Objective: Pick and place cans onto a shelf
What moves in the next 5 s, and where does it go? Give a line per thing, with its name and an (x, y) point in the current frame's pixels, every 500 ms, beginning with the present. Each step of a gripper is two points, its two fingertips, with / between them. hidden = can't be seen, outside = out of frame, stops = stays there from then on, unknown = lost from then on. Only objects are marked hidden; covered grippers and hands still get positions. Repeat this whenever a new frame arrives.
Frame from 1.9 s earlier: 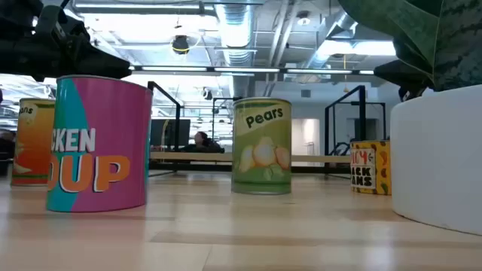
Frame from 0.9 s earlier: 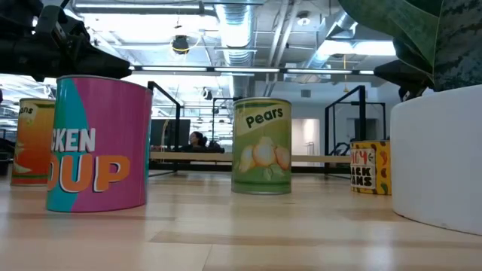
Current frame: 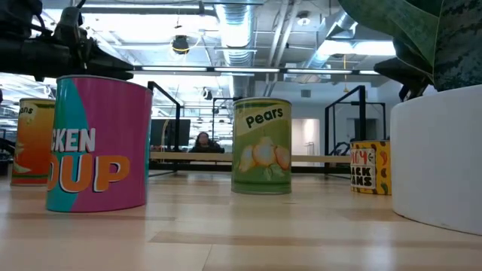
robot's left gripper: (133, 76)/(134, 71) (132, 58)/(132, 52) outside (83, 45)/(85, 41) (75, 77)/(81, 67) (57, 79)/(60, 74) (33, 112)/(40, 111) (42, 114)/(44, 112) (56, 112)/(56, 112) (95, 107)/(95, 107) (166, 86)/(166, 86)
robot's right gripper: (376, 75)/(375, 78) (375, 54)/(374, 58) outside outside (385, 22)/(383, 25) (385, 23)/(383, 27) (385, 22)/(383, 26) (385, 22)/(383, 26) (385, 22)/(383, 26) (384, 25)/(382, 29) (385, 21)/(384, 25)

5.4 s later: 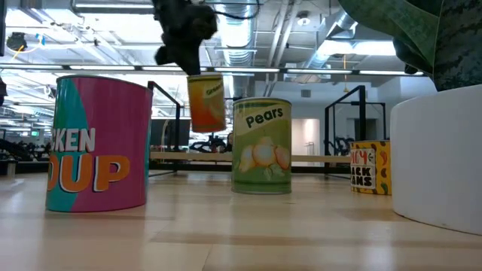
orange green beans can: (206, 103) (200, 120) (189, 126) stops
robot's left gripper: (198, 82)/(198, 82) (201, 100)/(201, 100) (194, 104)/(194, 104) (193, 105)/(193, 104) (194, 60)/(193, 54) outside outside outside outside outside outside
robot's right gripper: (385, 21)/(384, 25) (387, 15)/(386, 19) (387, 15)/(386, 19) (387, 15)/(385, 19) (387, 17)/(385, 21) (382, 28)/(381, 32) (387, 22)/(385, 26) (386, 23)/(384, 27) (383, 35)/(382, 39) (385, 33)/(383, 37) (386, 31)/(384, 35)

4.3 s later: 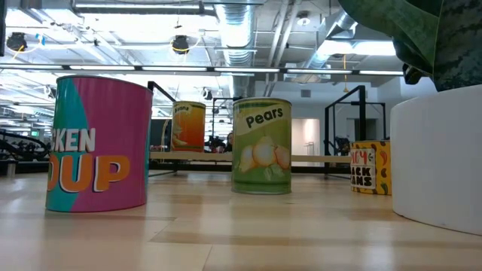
blue can: hidden hidden hidden hidden hidden (221, 90) (210, 107) (206, 120) (202, 128) (196, 132) (194, 132)
robot's left gripper: outside outside outside (57, 9)/(57, 9) (190, 36)/(190, 36) (219, 68)/(219, 68) (202, 88)/(202, 88) (205, 98)/(205, 98) (200, 112)/(200, 112) (195, 114)/(195, 114) (193, 115)/(193, 115)
robot's right gripper: (385, 33)/(383, 37) (386, 31)/(384, 35) (386, 31)/(384, 35) (386, 32)/(384, 36) (386, 32)/(384, 36) (389, 19)/(387, 24) (387, 20)/(385, 24) (389, 13)/(387, 17) (390, 12)/(387, 16) (390, 11)/(388, 15) (392, 8)/(390, 12)

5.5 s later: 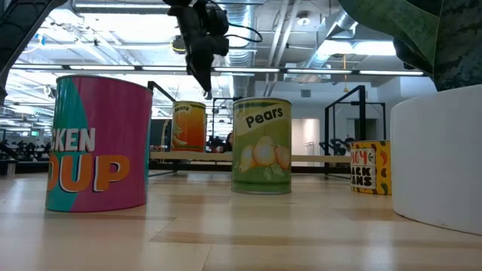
robot's left gripper: (208, 91)/(209, 90) (198, 65)/(198, 60) (226, 67)/(227, 64) (207, 90)/(207, 89) (204, 104)/(203, 104) (200, 104)/(200, 105) (217, 78)/(218, 75) (236, 66)/(241, 60) (247, 87)/(255, 81) (247, 105)/(257, 99) (240, 122)/(250, 116)
robot's right gripper: (392, 8)/(390, 12) (389, 12)/(387, 16) (386, 17)/(385, 21) (387, 17)/(385, 20) (386, 19)/(384, 23) (386, 19)/(384, 23) (386, 20)/(384, 23) (391, 13)/(388, 17) (394, 9)/(391, 14) (398, 5)/(395, 10) (398, 5)/(394, 10)

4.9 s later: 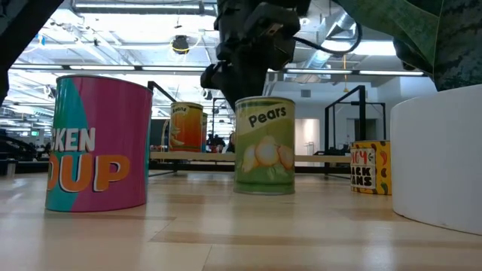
green pears can: (264, 145) (267, 144) (263, 121) (246, 110) (236, 121) (234, 126) (230, 128) (226, 131) stops
robot's left gripper: (241, 121)/(251, 116) (249, 119)/(251, 118) (252, 94)/(252, 94) (241, 88)/(241, 88) (228, 101)/(228, 101) (228, 107)/(228, 107) (224, 113)/(224, 113) (220, 114)/(220, 113) (229, 90)/(231, 90) (240, 66)/(242, 64) (229, 110)/(230, 109)
robot's right gripper: (398, 5)/(394, 10) (398, 5)/(394, 10) (397, 6)/(394, 10) (394, 12)/(391, 17) (390, 17)/(387, 22) (388, 17)/(386, 22) (388, 18)/(386, 22) (388, 18)/(386, 23) (388, 19)/(385, 23) (388, 19)/(385, 23) (390, 16)/(388, 20)

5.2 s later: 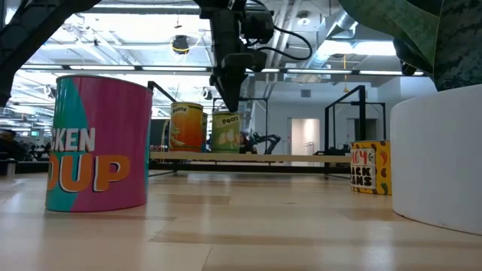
robot's left gripper: (233, 112)/(234, 111) (230, 113)/(231, 113) (229, 113)/(231, 113) (219, 84)/(219, 84) (182, 72)/(182, 71) (143, 87)/(145, 86) (86, 99)/(88, 99) (84, 124)/(85, 124) (90, 132)/(91, 132) (63, 147)/(65, 146) (72, 136)/(75, 136)
robot's right gripper: (390, 16)/(388, 20) (390, 16)/(388, 20) (390, 16)/(388, 20) (390, 16)/(388, 20) (390, 16)/(388, 20) (390, 17)/(387, 21) (387, 24)/(385, 29) (387, 25)/(385, 30) (390, 23)/(388, 28) (389, 31)/(386, 35) (388, 32)/(386, 36)

